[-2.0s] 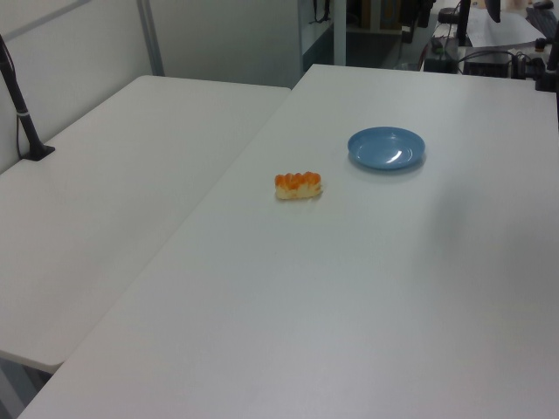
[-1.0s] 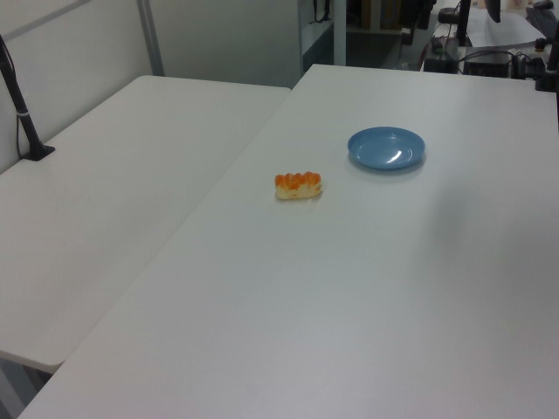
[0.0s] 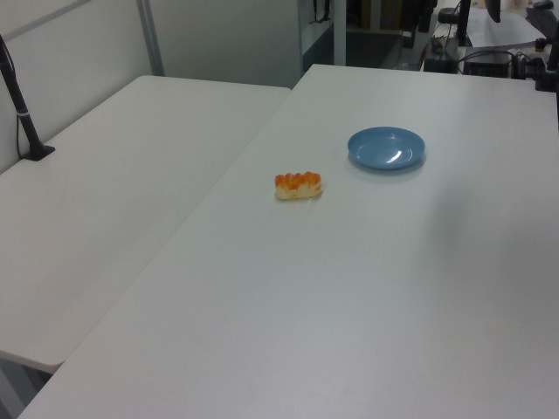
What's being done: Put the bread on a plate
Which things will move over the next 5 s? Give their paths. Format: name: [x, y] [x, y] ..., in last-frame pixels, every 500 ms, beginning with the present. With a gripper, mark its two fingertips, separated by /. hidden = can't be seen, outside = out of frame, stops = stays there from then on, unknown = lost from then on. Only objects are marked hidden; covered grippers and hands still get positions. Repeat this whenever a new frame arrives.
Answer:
gripper: [423, 32]/[408, 47] [423, 33]/[408, 48] [422, 38]/[407, 53] [397, 67]/[385, 83] [363, 82]/[356, 100] [340, 104]/[336, 126] [321, 133]/[320, 156] [309, 152]/[305, 175] [307, 165]/[303, 188] [307, 170]/[303, 194] [306, 182]/[303, 197]

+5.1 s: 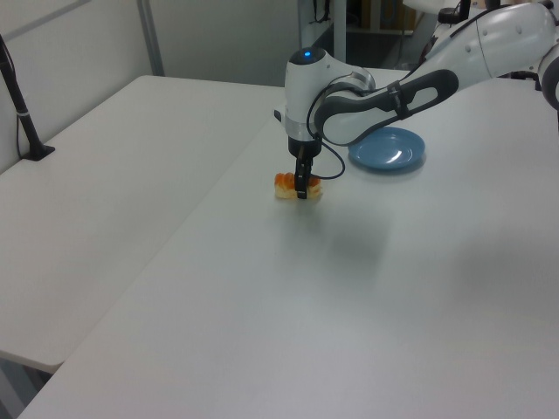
bread roll with orange topping: [298, 186] [296, 159] [334, 104] [371, 63] [378, 90] [378, 116] [381, 132] [382, 143] stops
gripper: [306, 183]/[303, 196] [304, 163]/[300, 174] [341, 107]/[335, 116] [386, 63]/[377, 69] [386, 97]/[377, 104] [391, 115]/[382, 123] [392, 137]/[383, 145] [396, 131]/[380, 147] [407, 95]/[386, 114] [435, 25]/[416, 39] [424, 43]/[411, 58]

